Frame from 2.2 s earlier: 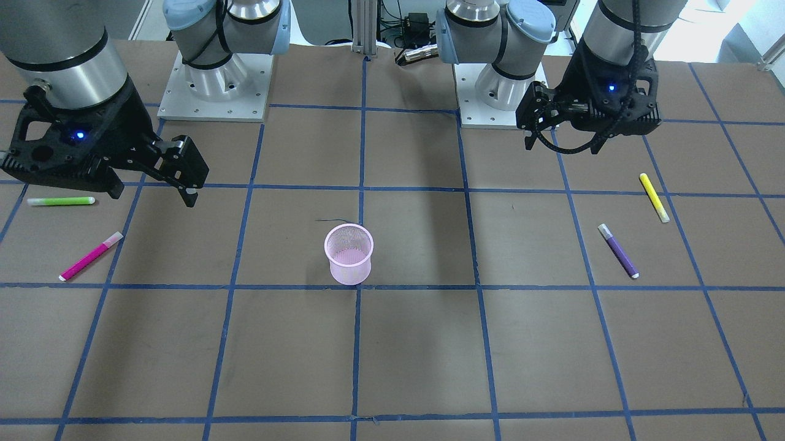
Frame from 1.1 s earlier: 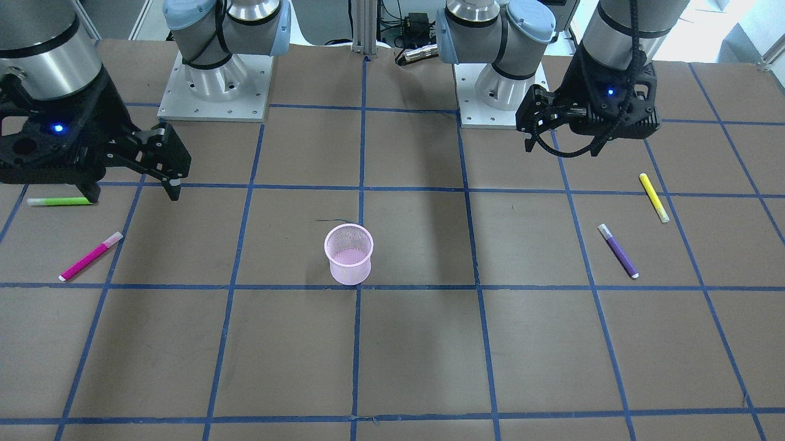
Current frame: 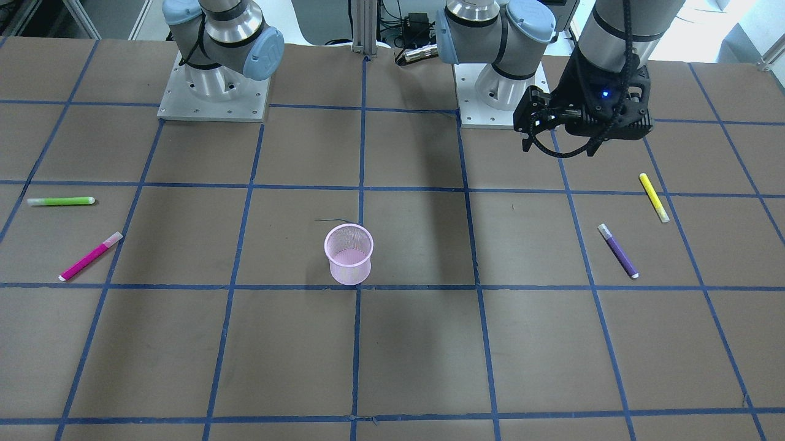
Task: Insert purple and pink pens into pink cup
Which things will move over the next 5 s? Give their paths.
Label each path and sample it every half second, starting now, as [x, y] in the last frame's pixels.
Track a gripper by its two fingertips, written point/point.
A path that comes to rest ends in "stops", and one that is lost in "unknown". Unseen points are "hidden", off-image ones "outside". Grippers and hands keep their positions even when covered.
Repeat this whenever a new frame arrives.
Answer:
pink pen: [91, 256] [91, 256] [91, 256] [91, 256] [91, 256] [93, 257] [96, 258] [129, 245] [163, 232] [205, 222] [269, 221]
robot's left gripper: [584, 153]/[526, 149] [586, 155]/[528, 151] [621, 171]/[565, 171] [658, 192]/[610, 200] [667, 219]/[624, 229] [672, 237]/[635, 250] [667, 247]/[634, 262] [658, 254]/[625, 268] [652, 256]/[620, 270] [647, 259]/[617, 272] [639, 263]/[618, 272]
robot's right gripper: outside outside [31, 221]/[49, 259] [56, 236]/[77, 268] [67, 249]/[81, 275] [77, 256]/[87, 273] [81, 261]/[84, 267] [56, 256]/[59, 263] [95, 231]/[96, 240] [190, 215]/[190, 225] [264, 209]/[263, 218]

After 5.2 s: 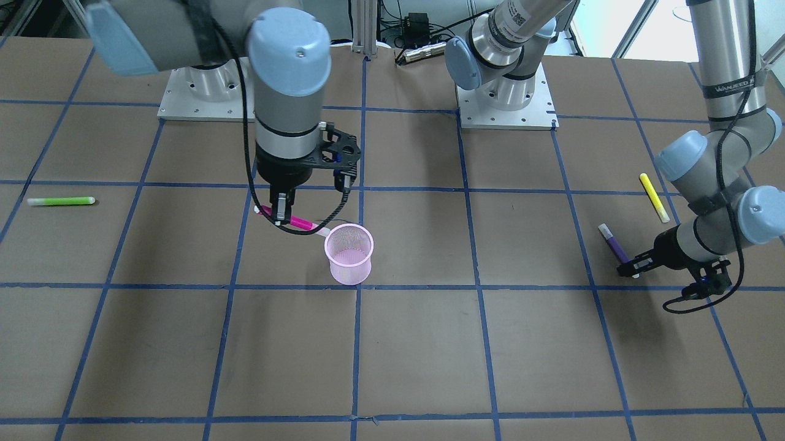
pink pen: [292, 221] [309, 230] [325, 239] [342, 249] stops
purple pen: [618, 250] [630, 256] [642, 262] [654, 268] [622, 279] [554, 278] [466, 271] [429, 262] [392, 254] [365, 249] [361, 252]
robot's left gripper: [638, 264]/[617, 273] [630, 269]/[624, 272] [645, 275]/[639, 278] [670, 287]/[663, 290] [654, 302]/[647, 305] [583, 298]/[574, 301] [488, 286]/[478, 290] [417, 265]/[408, 268] [390, 260]/[381, 263] [380, 261]/[371, 264] [376, 264]/[368, 267]
robot's right gripper: [281, 212]/[280, 221] [306, 222]/[306, 230] [326, 235]/[326, 242] [327, 231]/[328, 254] [277, 215]/[267, 259] [194, 196]/[161, 243] [203, 185]/[139, 215] [217, 171]/[149, 177] [219, 167]/[153, 168] stops

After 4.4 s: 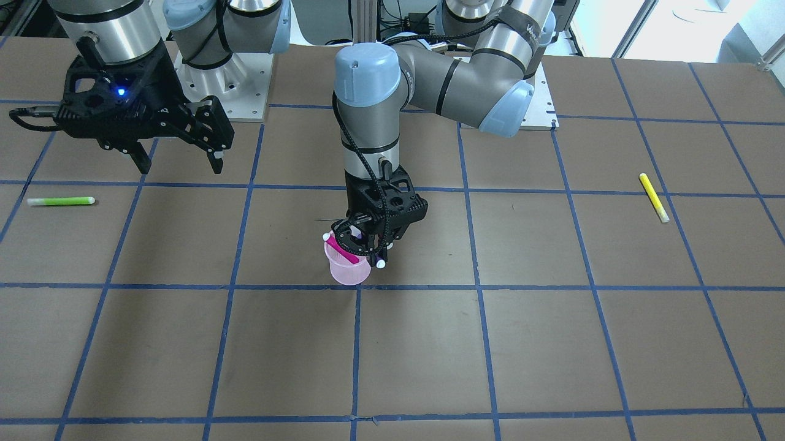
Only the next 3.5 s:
purple pen: [365, 247] [362, 251] [359, 255] [355, 256] stops
robot's left gripper: [382, 260]/[373, 263] [377, 264]/[369, 267] [375, 265]/[366, 268] [380, 262]/[356, 271] [389, 254]/[343, 271] [420, 266]/[368, 277] [497, 250]/[442, 251] [562, 207]/[505, 208]

